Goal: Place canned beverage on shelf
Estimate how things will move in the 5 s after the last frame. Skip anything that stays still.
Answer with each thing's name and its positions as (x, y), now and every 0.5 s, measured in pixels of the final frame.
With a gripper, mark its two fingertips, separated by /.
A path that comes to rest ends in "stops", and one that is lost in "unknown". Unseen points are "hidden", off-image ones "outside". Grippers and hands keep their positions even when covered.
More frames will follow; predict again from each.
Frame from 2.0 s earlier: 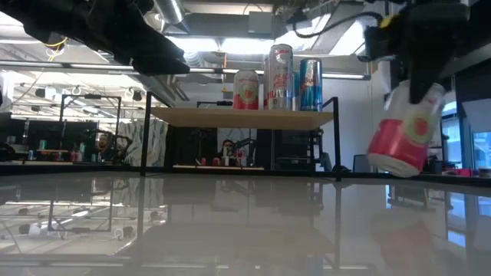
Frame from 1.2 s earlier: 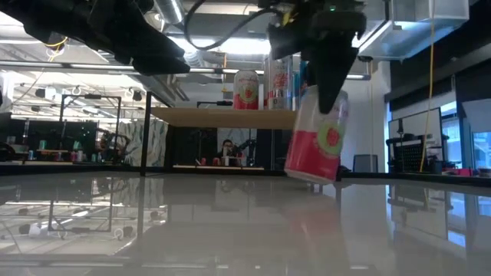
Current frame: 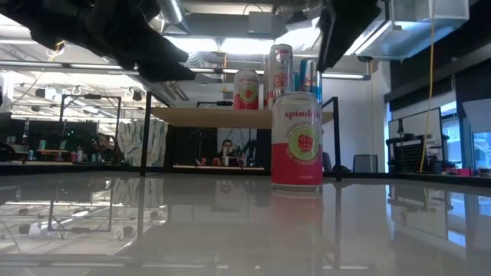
pink and white Spindrift can: (297, 142) (297, 142) (297, 142) (294, 131) (290, 120) (287, 109) (247, 49) (242, 48) (245, 82) stops
robot's left gripper: (196, 76)/(188, 59) (236, 69)/(230, 46) (279, 90)/(286, 64) (299, 107)/(312, 87) (300, 126)/(314, 114) (292, 93)/(299, 80) (249, 36)/(254, 24) (243, 41)/(248, 27) (247, 73)/(253, 64) (249, 78)/(255, 70) (248, 79)/(256, 69)
robot's right gripper: (326, 69)/(320, 73) (362, 120)/(351, 124) (354, 134)/(351, 134) (353, 132)/(350, 133) (353, 132)/(350, 133) (354, 133)/(350, 133) (352, 131)/(350, 132) stops

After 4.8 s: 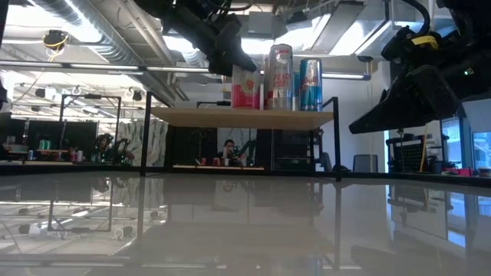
red Fanta can: hidden hidden hidden hidden hidden hidden hidden hidden hidden (0, 86) (110, 86)
robot's left gripper: (248, 78)/(255, 70) (247, 70)/(254, 60) (231, 22)/(233, 4) (172, 14)/outside outside outside outside outside outside outside (123, 69)/(99, 50)
robot's right gripper: (349, 130)/(350, 129) (349, 131)/(350, 129) (349, 130)/(350, 130) (356, 90)/(343, 104) outside/(357, 39) (411, 22)/(360, 72) (419, 26)/(359, 80) (419, 27)/(359, 80) (419, 28)/(359, 80) (440, 6)/(366, 53) (360, 74)/(339, 81)

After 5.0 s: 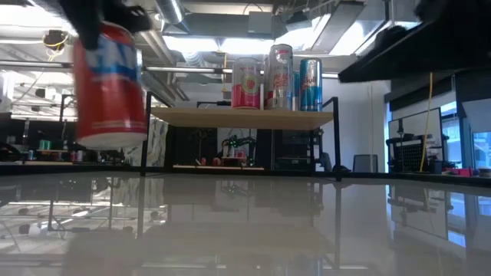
red Fanta can: (110, 86) (143, 102) (140, 113) (136, 125) (133, 136) stops
robot's left gripper: (123, 69)/(99, 50) (158, 85)/(133, 75) (156, 102)/(130, 94) (149, 115)/(122, 107) (152, 110)/(123, 102) (157, 79)/(140, 62) (185, 76)/(179, 55) (167, 78)/(160, 63) (143, 97)/(140, 88) (141, 117)/(137, 110) (145, 120)/(135, 114)
robot's right gripper: (360, 74)/(339, 81) (318, 117)/(316, 113) (308, 124)/(309, 117) stops

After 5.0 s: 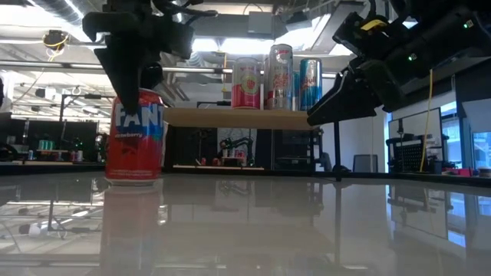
red Fanta can: (135, 137) (171, 72) (199, 37) (207, 64) (213, 80) (213, 86) (214, 88) stops
robot's left gripper: (145, 120)/(135, 114) (176, 64)/(169, 53) (199, 29)/(193, 19) (205, 55)/(203, 50) (213, 73)/(213, 70) (214, 78)/(212, 74) (214, 82)/(212, 78) (217, 81)/(214, 77) (218, 81)/(215, 77) (210, 82)/(208, 82) (215, 70)/(211, 71)
robot's right gripper: (307, 122)/(309, 115) (307, 122)/(308, 115) (309, 122)/(308, 119) (308, 123)/(312, 116) (307, 133)/(310, 127) stops

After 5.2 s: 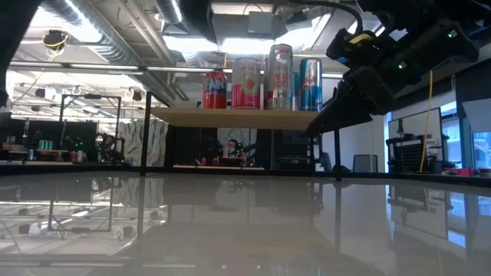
robot's left gripper: (217, 46)/(213, 45) (219, 6)/outside (212, 27)/(197, 20) (199, 58)/(173, 43) (206, 20)/outside outside outside outside outside outside outside
robot's right gripper: (308, 133)/(310, 129) (312, 132)/(310, 126) (348, 106)/(334, 103) (444, 43)/(406, 65) outside outside outside outside outside outside outside

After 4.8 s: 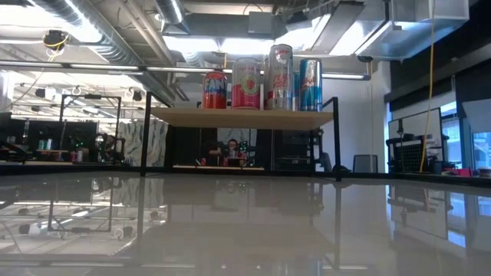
robot's left gripper: outside outside outside outside outside outside outside outside outside outside (204, 9)/outside
robot's right gripper: outside outside outside outside outside outside outside outside outside outside (372, 69)/(366, 88)

